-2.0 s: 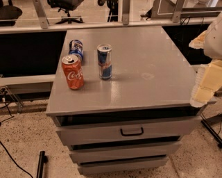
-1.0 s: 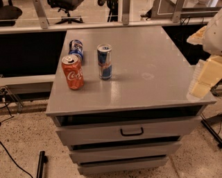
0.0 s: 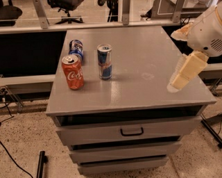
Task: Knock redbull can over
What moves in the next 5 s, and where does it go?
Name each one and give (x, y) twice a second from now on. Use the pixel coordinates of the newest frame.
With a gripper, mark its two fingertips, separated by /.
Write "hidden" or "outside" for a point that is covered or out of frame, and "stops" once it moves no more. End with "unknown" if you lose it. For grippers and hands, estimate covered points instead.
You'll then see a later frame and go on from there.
robot gripper: (171, 90)/(172, 35) (168, 85)/(168, 29) (154, 72)/(155, 19) (139, 61)/(142, 11) (126, 56)/(132, 13) (116, 55)/(125, 18) (109, 60)/(118, 26) (107, 66)/(114, 32) (106, 72)/(112, 38) (106, 77)/(112, 46) (105, 82)/(111, 51)

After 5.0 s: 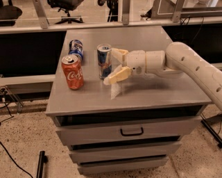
blue and silver Red Bull can: (105, 62) (105, 62) (104, 63) (103, 64) (102, 64) (101, 63) (100, 58) (100, 46) (111, 41) (129, 41) (140, 46)
robot gripper: (105, 82)/(111, 51) (105, 86)/(110, 54) (101, 82)/(105, 59) (98, 76)/(101, 64) (97, 76)/(100, 64) (97, 75)/(99, 63) (96, 70)/(98, 58) (100, 60)/(99, 49) (113, 56)/(111, 45) (131, 55)/(128, 44) (143, 60)/(140, 48)

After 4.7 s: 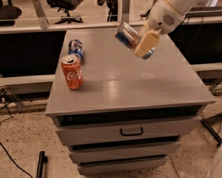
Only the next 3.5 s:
blue and silver Red Bull can: (134, 40) (143, 48) (141, 53) (137, 64) (136, 71) (136, 74) stops
robot gripper: (137, 55)/(134, 44) (146, 62)/(143, 50) (144, 66)/(142, 54) (141, 76)/(141, 64) (140, 82)/(140, 69) (140, 85)/(141, 69) (139, 90)/(142, 64) (140, 92)/(144, 58)

